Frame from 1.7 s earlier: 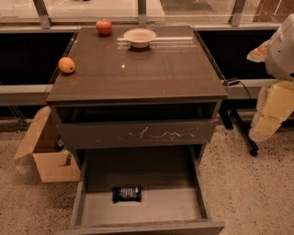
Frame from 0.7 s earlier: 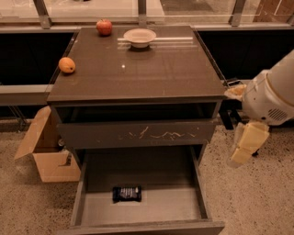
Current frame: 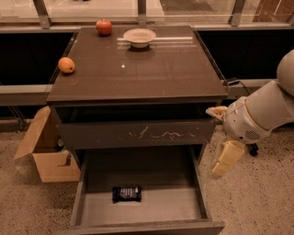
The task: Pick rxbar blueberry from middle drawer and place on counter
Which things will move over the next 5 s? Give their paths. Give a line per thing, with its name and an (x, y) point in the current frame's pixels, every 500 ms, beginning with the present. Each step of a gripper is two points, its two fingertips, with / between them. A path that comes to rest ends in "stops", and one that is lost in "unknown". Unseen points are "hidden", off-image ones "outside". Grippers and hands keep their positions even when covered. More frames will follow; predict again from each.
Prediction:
robot gripper with yellow fingers: (206, 111)/(214, 177) (192, 125)/(200, 186) (181, 137)/(186, 195) (170, 147)/(173, 203) (162, 152)/(164, 206) (157, 156)/(157, 208) (154, 159)/(149, 206) (148, 160)/(140, 204) (143, 160)/(136, 204) (139, 162)/(133, 205) (133, 167)/(130, 208)

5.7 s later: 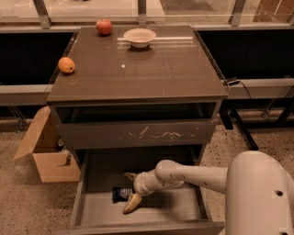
dark blue rxbar snack bar: (127, 194) (127, 195) (131, 191) (136, 185) (139, 180) (142, 174) (142, 166) (143, 155) (144, 151) (157, 125) (163, 109)
robot gripper with yellow fingers: (125, 174)/(124, 213) (122, 180)/(123, 207) (125, 181)/(125, 199) (129, 177)/(129, 192) (133, 171)/(133, 187) (135, 166)/(136, 182) (135, 158)/(136, 175) (135, 146)/(139, 164) (136, 141)/(139, 160) (147, 116)/(152, 135) (154, 99)/(159, 119)

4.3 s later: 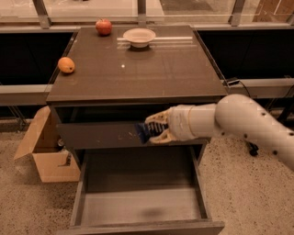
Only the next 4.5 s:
dark blue rxbar snack bar: (154, 130) (161, 114) (160, 94) (159, 69) (165, 50) (170, 52) (175, 53) (178, 50) (175, 54) (171, 62)
robot gripper with yellow fingers: (145, 121)/(150, 140) (152, 104)/(157, 124) (151, 83)/(157, 104) (149, 58)/(156, 80) (157, 38)/(159, 59) (163, 40)/(162, 59) (168, 42)/(165, 59) (173, 39)/(168, 56) (183, 25)/(172, 60) (192, 13)/(174, 67)

